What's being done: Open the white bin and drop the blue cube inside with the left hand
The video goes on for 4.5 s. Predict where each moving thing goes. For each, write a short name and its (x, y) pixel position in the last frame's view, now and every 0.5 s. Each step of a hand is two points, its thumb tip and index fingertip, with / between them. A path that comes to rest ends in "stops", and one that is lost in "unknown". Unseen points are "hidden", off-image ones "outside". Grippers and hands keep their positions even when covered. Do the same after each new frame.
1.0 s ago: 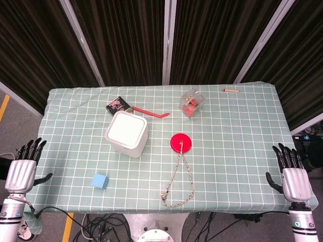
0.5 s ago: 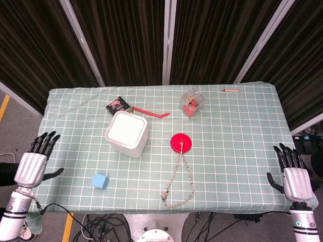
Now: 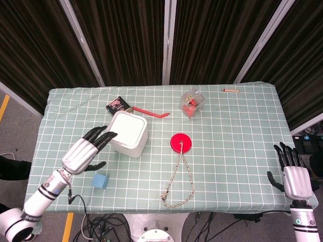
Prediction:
blue cube: (100, 181) (100, 181) (100, 181) (100, 181) (100, 181) (99, 182) (85, 153) (109, 136) (123, 132) (130, 134)
left robot hand: (105, 163)/(117, 134) (112, 161)/(123, 134) (97, 152)/(103, 121) (88, 188)/(96, 158) (96, 195)/(105, 169) (100, 190)/(105, 174) (89, 161)/(90, 144) (113, 145)/(114, 128) (115, 142)/(116, 116) (104, 144)/(103, 106)

